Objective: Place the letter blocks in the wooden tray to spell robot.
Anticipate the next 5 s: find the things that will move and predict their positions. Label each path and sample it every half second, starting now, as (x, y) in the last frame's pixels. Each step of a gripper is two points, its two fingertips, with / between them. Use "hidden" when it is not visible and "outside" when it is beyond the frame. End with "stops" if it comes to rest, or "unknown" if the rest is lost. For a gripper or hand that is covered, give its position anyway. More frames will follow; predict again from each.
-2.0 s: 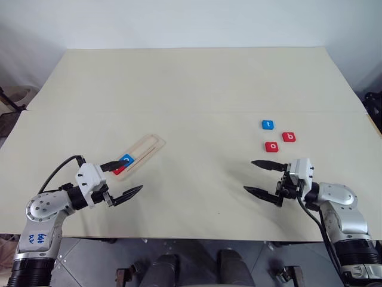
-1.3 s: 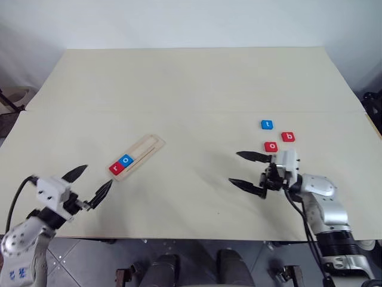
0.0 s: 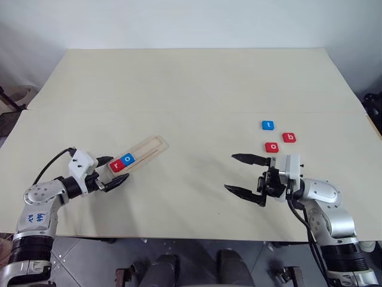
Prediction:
wooden tray: (138, 157) (140, 156) (156, 162) (189, 174) (212, 178) (216, 177) (215, 176) stops
red letter r block: (117, 166) (119, 165) (134, 168) (165, 175) (187, 174) (192, 173) (191, 172) stops
blue letter o block: (128, 159) (129, 159) (147, 163) (180, 173) (202, 174) (207, 173) (206, 173) stops
red letter b block: (289, 138) (289, 138) (292, 139) (295, 140) (295, 140) (300, 142) (297, 141) (296, 141) stops
red letter o block: (272, 147) (272, 148) (275, 149) (277, 149) (278, 150) (282, 152) (279, 150) stops
blue letter t block: (268, 125) (268, 125) (271, 126) (274, 127) (274, 128) (278, 129) (276, 128) stops
left gripper: (114, 157)/(130, 173) (117, 158)/(130, 175) (134, 160)/(142, 180) (167, 166)/(170, 188) (190, 166)/(190, 188) (191, 164)/(191, 186) (172, 161)/(174, 186) (157, 153)/(164, 179) (162, 149)/(170, 177) (170, 149)/(178, 178) (175, 148)/(182, 177)
right gripper: (231, 155)/(224, 185) (232, 154)/(224, 183) (240, 155)/(231, 184) (259, 166)/(249, 194) (276, 181)/(265, 210) (276, 173)/(265, 203) (290, 171)/(274, 196) (319, 174)/(295, 190) (322, 159)/(295, 169) (315, 140)/(288, 145) (305, 138)/(279, 144)

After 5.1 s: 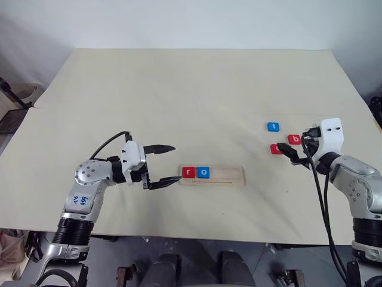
red letter b block: (294, 139) (294, 139) (294, 139) (292, 145) (283, 171) (271, 176) (272, 176) (272, 177) (273, 177) (272, 176) (256, 173)
left gripper: (175, 148)/(183, 177) (176, 148)/(183, 177) (176, 148)/(183, 177) (176, 149)/(183, 177) (180, 152)/(185, 179) (179, 152)/(184, 180) (176, 153)/(181, 182) (176, 156)/(180, 185) (180, 160)/(181, 191) (183, 162)/(184, 194) (181, 163)/(184, 195)
right gripper: (303, 138)/(277, 143) (303, 136)/(281, 138) (301, 136)/(282, 139) (297, 142)/(285, 145) (290, 168)/(276, 171) (283, 168)/(260, 169) (305, 169)/(286, 182) (300, 168)/(290, 191) (278, 161)/(275, 186) (270, 164)/(271, 184) (252, 166)/(254, 179)

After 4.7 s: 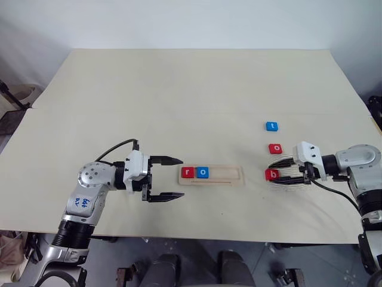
blue letter o block: (202, 172) (202, 172) (202, 172) (202, 172) (202, 172) (199, 172) (195, 172) (194, 172) (195, 172) stops
red letter b block: (272, 175) (245, 172) (218, 170) (214, 172) (215, 172) (211, 172) (207, 172) (206, 172) (207, 172) stops
left gripper: (183, 162)/(184, 194) (180, 164)/(183, 195) (177, 165)/(181, 195) (177, 164)/(181, 194) (177, 163)/(182, 193) (177, 161)/(181, 191) (177, 160)/(181, 190) (178, 159)/(182, 188) (179, 157)/(183, 187) (180, 156)/(183, 185) (183, 157)/(186, 186)
right gripper: (268, 167)/(270, 181) (242, 165)/(243, 178) (215, 164)/(215, 176) (212, 160)/(213, 181) (229, 166)/(229, 177) (223, 167)/(223, 169) (214, 170)/(214, 172) (235, 169)/(229, 174) (275, 166)/(261, 175) (315, 163)/(292, 176) (298, 131)/(276, 139)

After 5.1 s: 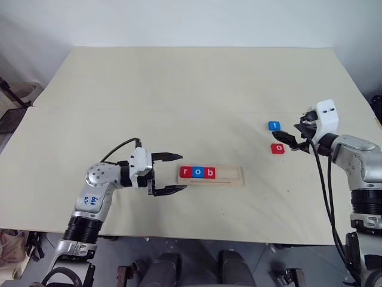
red letter o block: (278, 148) (277, 148) (275, 148) (274, 147) (274, 147) (273, 155) (271, 170) (273, 176) (274, 177) stops
right gripper: (294, 125)/(272, 132) (291, 132)/(269, 139) (290, 135)/(268, 142) (286, 141)/(265, 145) (282, 147)/(262, 149) (280, 155)/(268, 158) (278, 171)/(265, 173) (287, 166)/(265, 172) (315, 178)/(297, 195) (300, 169)/(292, 192) (275, 163)/(277, 188)

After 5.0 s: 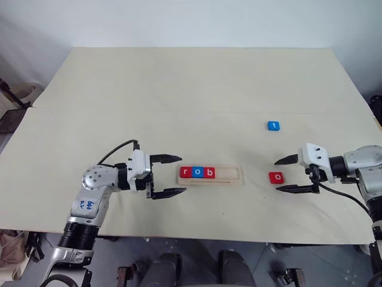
red letter o block: (276, 178) (265, 174) (234, 170) (220, 170) (221, 172) (222, 173) (220, 172) (219, 172) stops
blue letter t block: (273, 126) (271, 125) (272, 125) (271, 125) (273, 125) (274, 125) (272, 125) (269, 124) (266, 123) (264, 126) (274, 162)
right gripper: (274, 164)/(276, 188) (265, 169)/(266, 181) (235, 165)/(236, 177) (221, 164)/(222, 177) (228, 155)/(228, 177) (256, 152)/(249, 173) (287, 151)/(268, 165) (292, 132)/(269, 139) (276, 122)/(258, 125) (270, 124)/(258, 126) (280, 161)/(267, 163)

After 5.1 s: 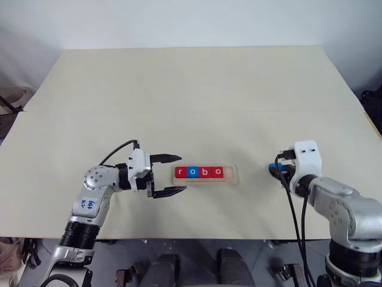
blue letter t block: (275, 168) (276, 173) (276, 174) (275, 173) (277, 175) (261, 163) (230, 169) stops
right gripper: (282, 166)/(269, 169) (287, 163)/(264, 167) (303, 161)/(291, 184) (295, 160)/(289, 186) (273, 161)/(275, 182) (260, 157)/(260, 170) (229, 164)/(230, 177) (229, 163)/(230, 176) (228, 158)/(230, 182) (236, 161)/(236, 170) (227, 166)/(227, 167)

